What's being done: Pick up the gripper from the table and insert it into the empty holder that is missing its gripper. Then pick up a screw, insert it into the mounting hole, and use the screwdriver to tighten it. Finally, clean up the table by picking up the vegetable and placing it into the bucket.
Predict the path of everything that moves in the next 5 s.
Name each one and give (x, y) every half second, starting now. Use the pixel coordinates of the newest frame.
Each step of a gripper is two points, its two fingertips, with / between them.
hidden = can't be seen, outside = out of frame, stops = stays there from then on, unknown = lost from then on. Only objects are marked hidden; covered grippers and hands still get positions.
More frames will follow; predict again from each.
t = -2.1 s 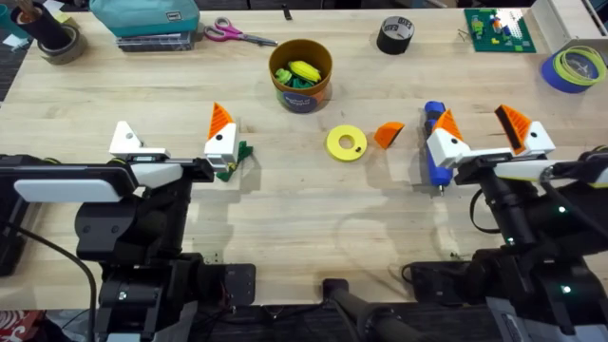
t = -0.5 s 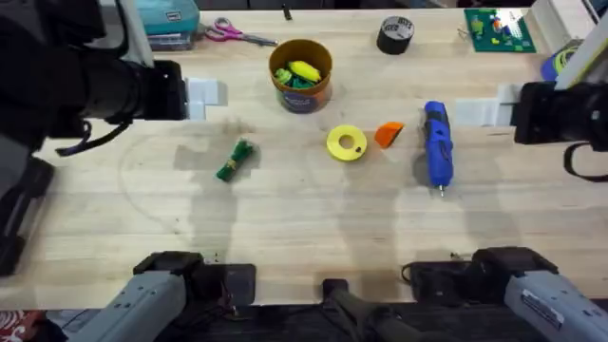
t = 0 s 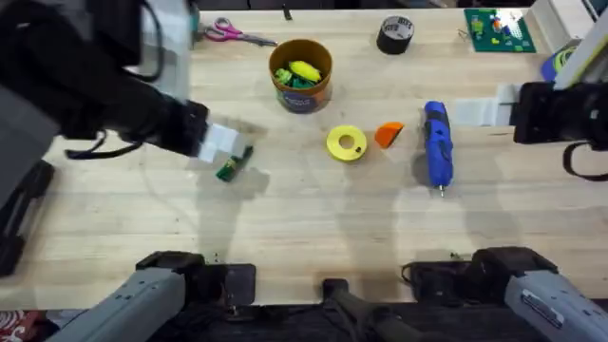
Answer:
left gripper: (194, 143)/(242, 152) (217, 144)/(256, 161) (220, 147)/(250, 162) (223, 150)/(244, 163) (222, 138)/(238, 149) (201, 79)/(234, 92) (186, 76)/(234, 86) outside outside outside outside
right gripper: (450, 116)/(502, 125) (450, 116)/(502, 125) (450, 116)/(502, 125) (450, 116)/(502, 125) (450, 116)/(502, 125) (450, 117)/(501, 126) (448, 124)/(500, 133) (448, 141)/(501, 148) (449, 158)/(501, 162) (449, 164)/(502, 168) (449, 164)/(502, 168)

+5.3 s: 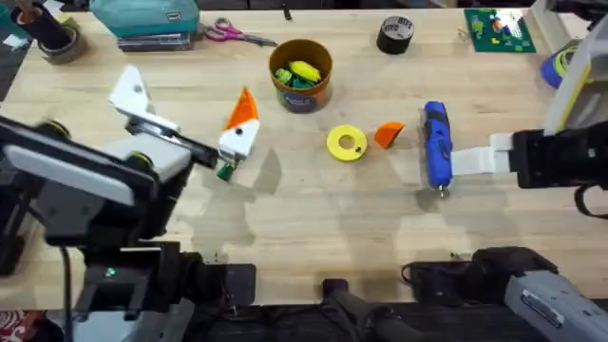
left gripper: (131, 66)/(245, 86) (181, 96)/(273, 136) (231, 126)/(301, 185) (253, 140)/(312, 208) (256, 142)/(313, 214) (259, 145)/(313, 219) stops
right gripper: (449, 164)/(502, 168) (449, 164)/(502, 168) (449, 164)/(502, 168) (449, 164)/(502, 168) (449, 164)/(502, 168) (449, 164)/(502, 168) (439, 138)/(488, 138) (428, 113)/(474, 109) (401, 123)/(439, 118) (386, 136)/(417, 128) (374, 148)/(401, 136)

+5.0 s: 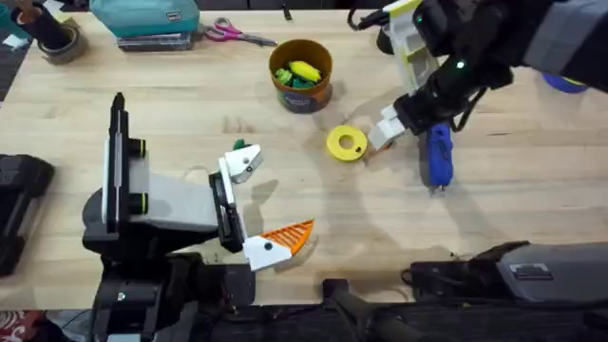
orange gripper finger piece: (389, 134) (389, 134) (387, 136) (392, 134) (379, 91) (355, 61) (313, 87) (308, 126) (307, 145) (301, 148) (300, 155)
right gripper: (374, 148)/(401, 136) (374, 142)/(397, 134) (385, 136)/(391, 136) (390, 133)/(397, 133) (378, 87)/(384, 92) (357, 57)/(363, 65) (322, 85)/(325, 92) (318, 124)/(320, 130) (315, 142)/(318, 149) (311, 143)/(314, 153) (309, 150)/(312, 161)

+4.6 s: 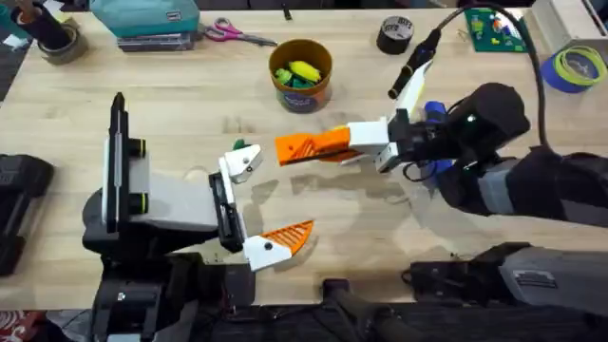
orange gripper finger piece: (300, 148) (299, 157) (299, 166) (294, 171) (287, 174) (284, 173) (281, 171) (279, 171) (277, 171) (277, 170) (272, 169)
right gripper: (310, 143)/(313, 154) (309, 152)/(312, 162) (308, 161)/(311, 171) (304, 166)/(307, 176) (297, 168)/(300, 179) (293, 167)/(296, 178) (290, 165)/(293, 177) (288, 165)/(291, 177) (287, 165)/(290, 177) stops

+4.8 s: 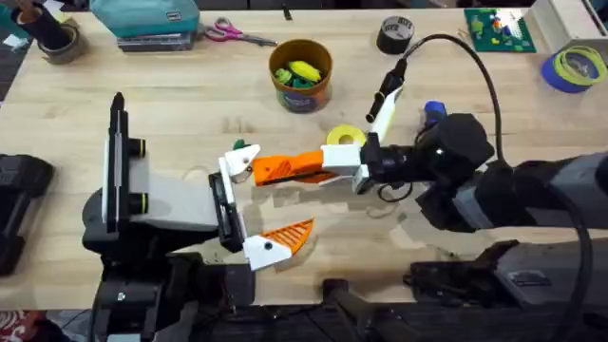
orange gripper finger piece: (277, 170) (265, 166) (257, 164) stops
right gripper: (287, 164)/(290, 177) (277, 161)/(280, 174) (266, 159)/(270, 172) (265, 156)/(269, 170) (264, 154)/(268, 168) stops

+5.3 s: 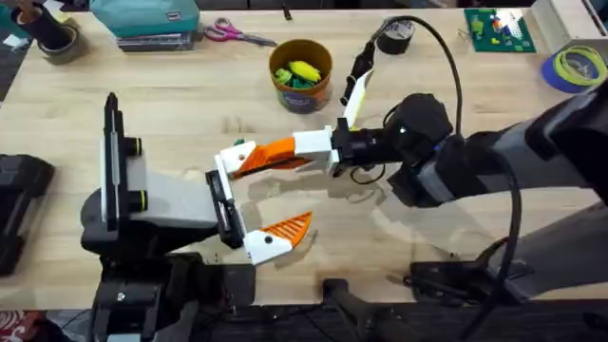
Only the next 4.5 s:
right gripper: (262, 151)/(266, 166) (258, 144)/(269, 166) (262, 141)/(273, 164) (320, 124)/(325, 153) (378, 115)/(397, 138) (412, 125)/(453, 133) (409, 149)/(456, 150) (383, 154)/(427, 150) (352, 151)/(389, 143) (341, 152)/(365, 145)

